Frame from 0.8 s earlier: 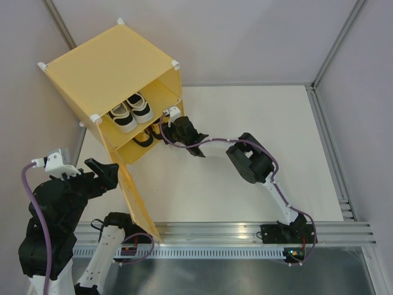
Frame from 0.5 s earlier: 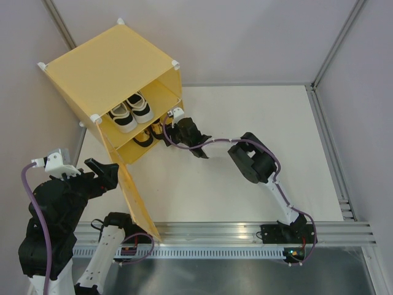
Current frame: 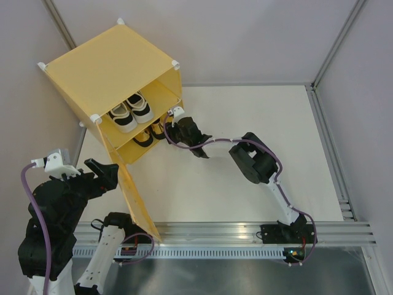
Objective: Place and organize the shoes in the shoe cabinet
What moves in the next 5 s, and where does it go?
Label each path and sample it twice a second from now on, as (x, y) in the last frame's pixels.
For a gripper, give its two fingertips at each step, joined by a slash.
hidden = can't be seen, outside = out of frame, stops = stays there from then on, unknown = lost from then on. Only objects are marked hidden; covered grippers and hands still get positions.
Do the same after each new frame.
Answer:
yellow cabinet door: (130, 186) (130, 186) (130, 186) (130, 186) (130, 186) (133, 185) (153, 151) (150, 123) (145, 117) stops
robot's left gripper: (94, 172)/(116, 165) (94, 173)/(116, 165) (94, 173)/(116, 165) (93, 172)/(115, 165) (92, 171)/(115, 163) (110, 151)/(130, 145) (127, 115)/(144, 108) (135, 115)/(151, 120) (146, 129)/(163, 126) (145, 130)/(163, 127) (124, 128)/(144, 124)
robot's right gripper: (165, 134)/(171, 130) (163, 133)/(168, 129) (162, 133)/(168, 130) (167, 142)/(178, 135) (184, 130)/(202, 118) (210, 141)/(230, 129) (216, 151)/(233, 136) (243, 149)/(265, 140) (259, 152)/(283, 147) (264, 153)/(289, 148) (282, 147)/(308, 145)

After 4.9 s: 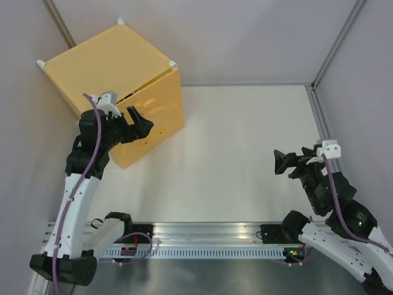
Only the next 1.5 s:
robot's left gripper: (132, 128)/(151, 124) (74, 160)/(97, 156) (44, 200)/(68, 192) (40, 204)/(63, 193)
robot's right gripper: (275, 149)/(301, 147) (306, 143)/(335, 144) (323, 146)/(352, 148) (324, 146)/(353, 148)

